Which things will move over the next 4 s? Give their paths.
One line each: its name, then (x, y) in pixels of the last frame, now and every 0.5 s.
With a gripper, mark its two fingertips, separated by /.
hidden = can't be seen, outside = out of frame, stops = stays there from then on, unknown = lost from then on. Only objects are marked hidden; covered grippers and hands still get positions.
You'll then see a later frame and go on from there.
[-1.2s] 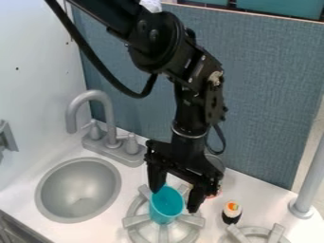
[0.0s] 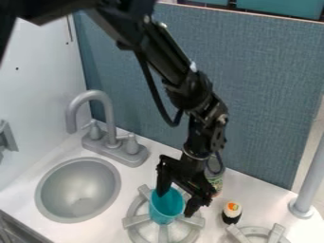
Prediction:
teal plastic cup: (167, 205) (166, 205) (162, 204) (155, 199) (123, 204) (80, 222) (89, 227) (91, 228) (94, 230)
black robot gripper: (160, 196)/(187, 217) (159, 208)/(185, 232) (159, 210)/(176, 232) (158, 208)/(168, 222) (133, 215)/(139, 222) (92, 231)/(100, 235) (100, 234)/(108, 237) (100, 231)/(116, 234) (101, 228)/(125, 230)

